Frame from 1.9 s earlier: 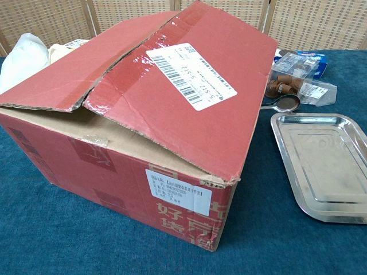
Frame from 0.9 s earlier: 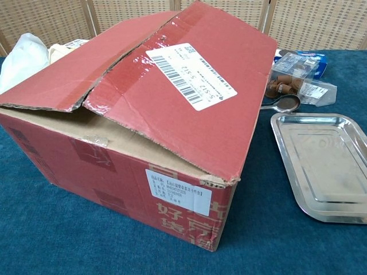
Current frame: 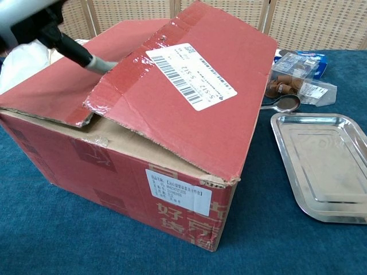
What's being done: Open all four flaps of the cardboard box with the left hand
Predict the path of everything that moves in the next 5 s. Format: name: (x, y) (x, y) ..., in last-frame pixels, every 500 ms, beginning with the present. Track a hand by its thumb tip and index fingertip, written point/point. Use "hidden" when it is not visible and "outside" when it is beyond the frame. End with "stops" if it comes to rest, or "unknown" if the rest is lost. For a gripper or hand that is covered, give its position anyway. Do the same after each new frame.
red cardboard box: (149, 117) (149, 117) (150, 115) (153, 115) (165, 117) (172, 124) (171, 127) (171, 127) (171, 127) (164, 122) (164, 121)
five-fingered robot hand: (122, 69)/(132, 0) (146, 72)/(161, 0) (175, 31)/(185, 0) outside outside (302, 41)/(318, 0) (240, 74)/(272, 1) (192, 78)/(225, 1) (159, 62)/(186, 0) (135, 19)/(157, 0) outside

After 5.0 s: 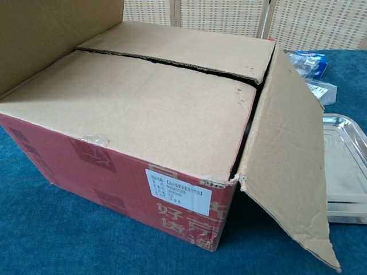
red cardboard box: (164, 121) (166, 125) (166, 126) (166, 126) (166, 126) (167, 125) (168, 123) (169, 122) (169, 122) (169, 122) (170, 116)
five-fingered robot hand: outside outside outside outside (50, 68)/(50, 0) (94, 59)/(102, 0) (121, 53)/(134, 0) (126, 57)/(143, 0) (131, 57)/(150, 0) (141, 26)/(158, 0) outside

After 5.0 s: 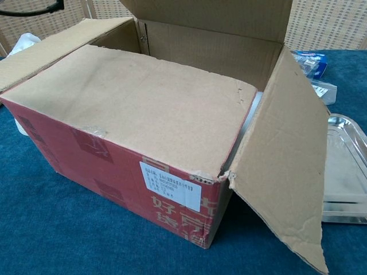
five-fingered robot hand: outside outside outside outside outside outside (142, 5)/(169, 0) (116, 41)/(153, 2) (114, 55)/(145, 30) (131, 43)/(150, 24) (165, 3)/(147, 26)

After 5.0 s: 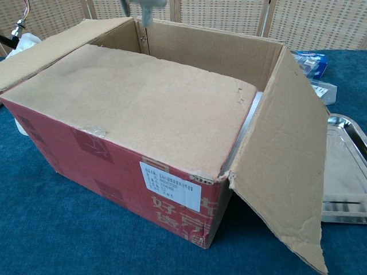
five-fingered robot hand: (165, 3)/(147, 26) (174, 15)/(148, 47) (176, 19)/(146, 59) (170, 14)/(140, 56) (161, 4)/(137, 44) (152, 0)/(131, 26) outside outside outside outside outside

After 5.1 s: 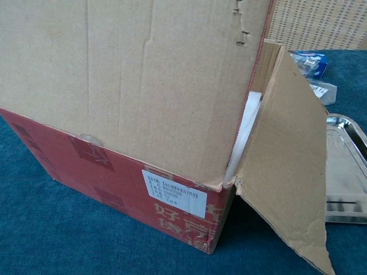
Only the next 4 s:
red cardboard box: (163, 118) (163, 118) (161, 123) (156, 143) stops
five-fingered robot hand: outside outside outside (56, 0)/(7, 91) (73, 0)/(43, 82) (123, 0)/(96, 6) outside outside outside

